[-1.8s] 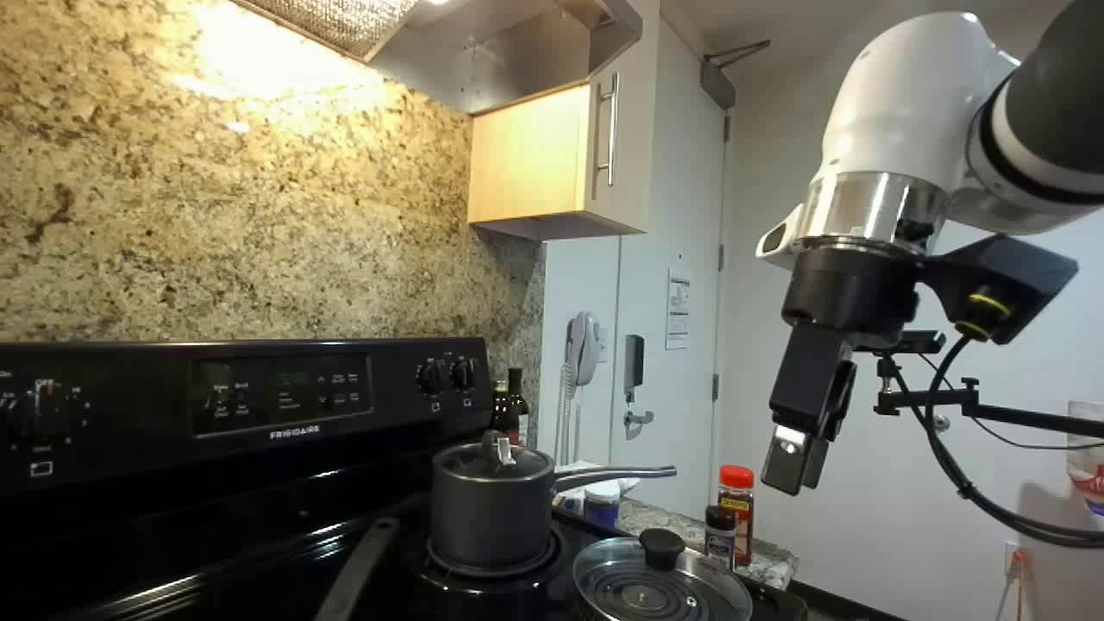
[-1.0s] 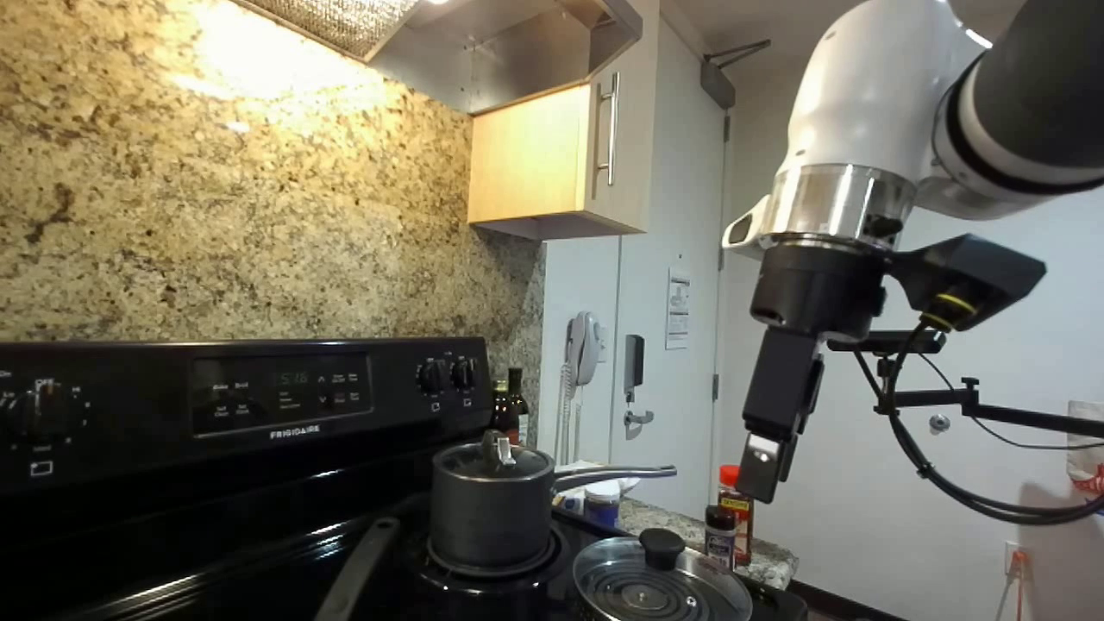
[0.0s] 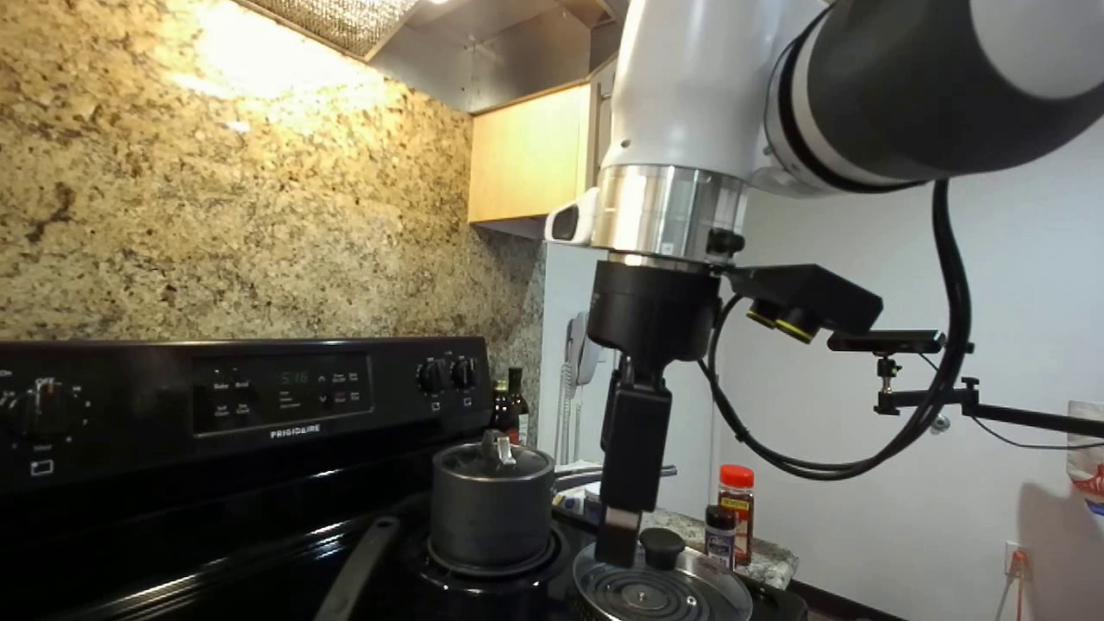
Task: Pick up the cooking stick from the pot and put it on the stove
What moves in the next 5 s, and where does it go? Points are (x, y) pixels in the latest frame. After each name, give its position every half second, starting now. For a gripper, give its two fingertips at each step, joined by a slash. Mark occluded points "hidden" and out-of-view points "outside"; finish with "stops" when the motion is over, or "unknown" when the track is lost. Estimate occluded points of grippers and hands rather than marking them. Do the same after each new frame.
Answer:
gripper: (620, 487)/(614, 556) (559, 530)/outside (557, 533)/outside (482, 586)/outside outside outside outside outside outside outside outside

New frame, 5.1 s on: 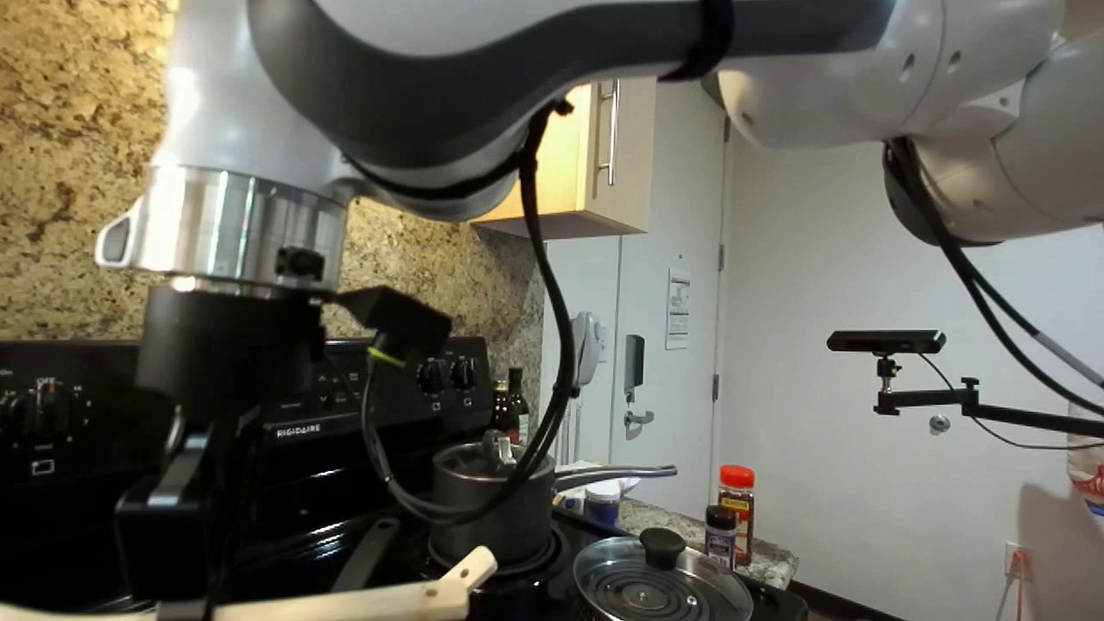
slotted wooden spoon: (216, 612) (322, 413) (492, 374) (513, 366) (534, 357) (555, 352) (569, 404) (583, 456) (585, 511) (587, 566) (538, 606)
gripper: outside (385, 426)/(379, 437) (517, 387)/(515, 392) (522, 392)/(520, 398) (523, 359)/(519, 363) (567, 359)/(563, 362) (602, 383)/(598, 387) (587, 460)/(580, 468) (592, 486)/(584, 495) (606, 552)/(598, 564) outside

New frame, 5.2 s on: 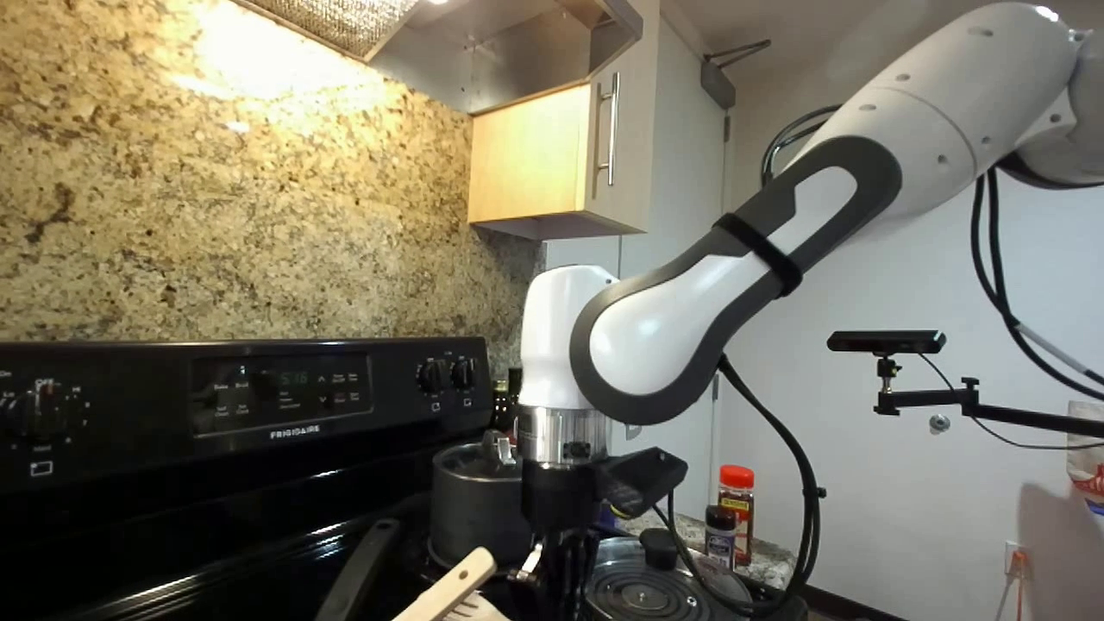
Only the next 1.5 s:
slotted wooden spoon: (500, 618) (478, 618) stops

